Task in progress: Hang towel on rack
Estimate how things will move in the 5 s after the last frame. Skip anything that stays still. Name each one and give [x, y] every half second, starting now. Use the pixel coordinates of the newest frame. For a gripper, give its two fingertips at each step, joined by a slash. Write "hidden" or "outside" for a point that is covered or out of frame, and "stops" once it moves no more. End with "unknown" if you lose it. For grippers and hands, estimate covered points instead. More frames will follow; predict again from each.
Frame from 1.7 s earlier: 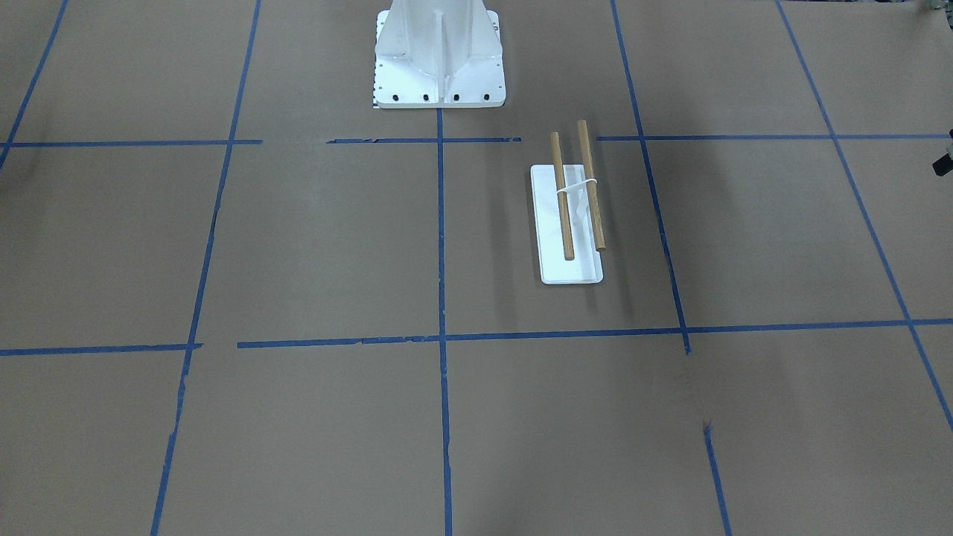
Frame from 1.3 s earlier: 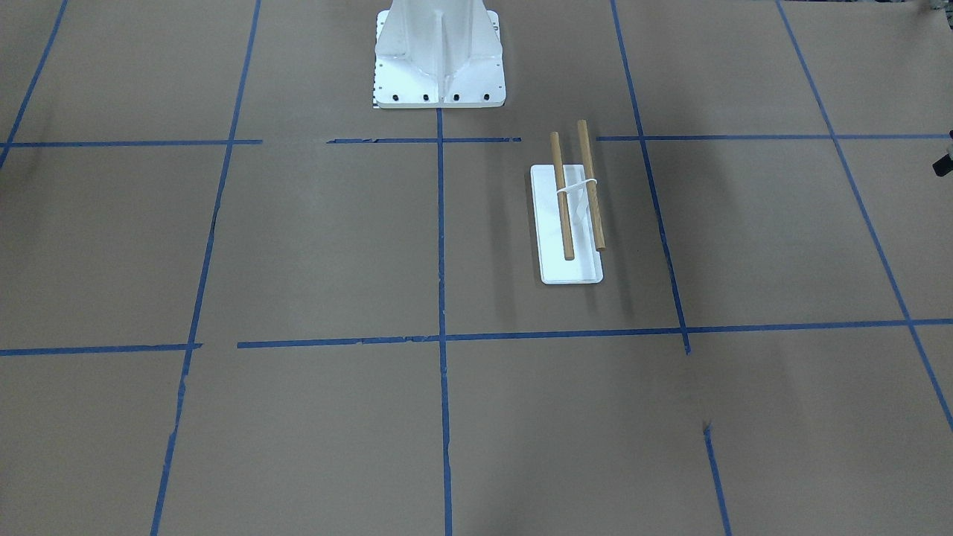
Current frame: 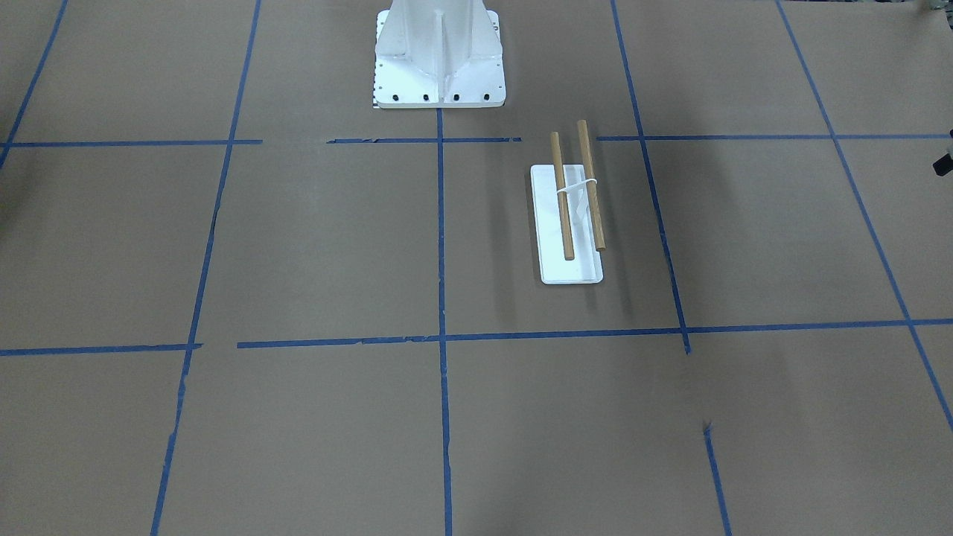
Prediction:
purple towel: hidden hidden [91, 286] [161, 266] [260, 238] [360, 209] [384, 197] [390, 188] [397, 179] [390, 181] [388, 179]
robot's left gripper: outside/[934, 169] outside/[939, 178] [937, 218]/[886, 202] [775, 219]/[735, 213] [598, 186]/[561, 198] [501, 193]/[467, 216] [468, 206]/[438, 231] [448, 219]/[420, 241] [434, 218]/[407, 236] [417, 222]/[406, 229] [410, 219]/[410, 219]
robot's right gripper: outside outside outside [163, 207]/[161, 208] [283, 164]/[281, 165] [334, 145]/[332, 146] [354, 131]/[352, 133] [364, 117]/[363, 118] stops

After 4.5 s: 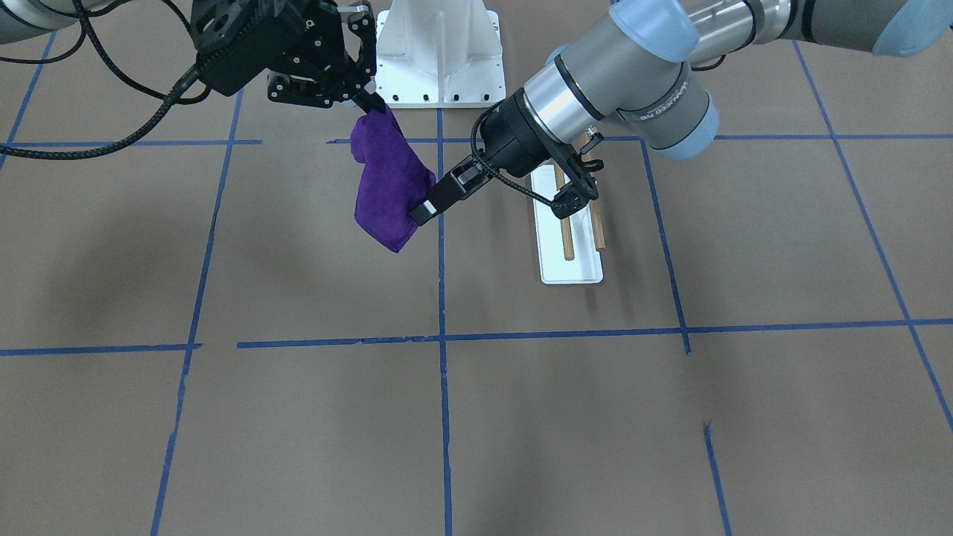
purple towel: [390, 182] [388, 180] [418, 181] [474, 186] [530, 191] [566, 187] [592, 180] [584, 182] [575, 184] [567, 186] [567, 186]
robot's left gripper: [419, 221]/[405, 230] [410, 219]/[410, 220] [413, 214]/[413, 214] [462, 181]/[462, 181] [539, 135]/[539, 135] [654, 127]/[654, 127] [694, 158]/[691, 157] [719, 177]/[707, 170] [829, 234]/[799, 217] outside/[929, 244] outside
robot's right gripper: [367, 111]/[365, 112] [364, 112]/[362, 114] [362, 113]/[335, 131] [339, 114]/[272, 156] [283, 150]/[216, 187] [243, 182]/[175, 214] [217, 196]/[148, 225] [175, 215]/[104, 240] outside outside outside

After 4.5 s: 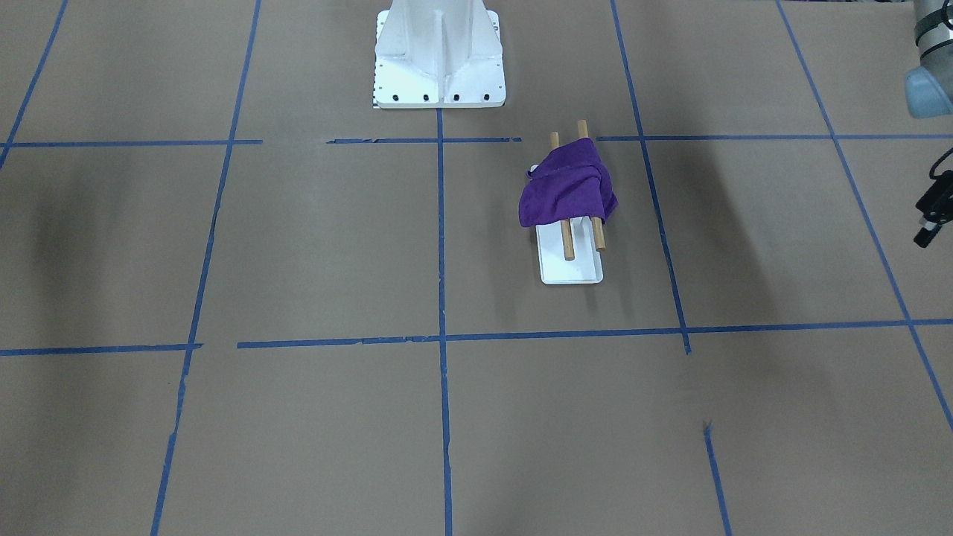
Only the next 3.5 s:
robot's left gripper: outside/[920, 245] outside outside/[935, 185] outside/[931, 182] outside/[929, 180] outside/[936, 187] outside outside

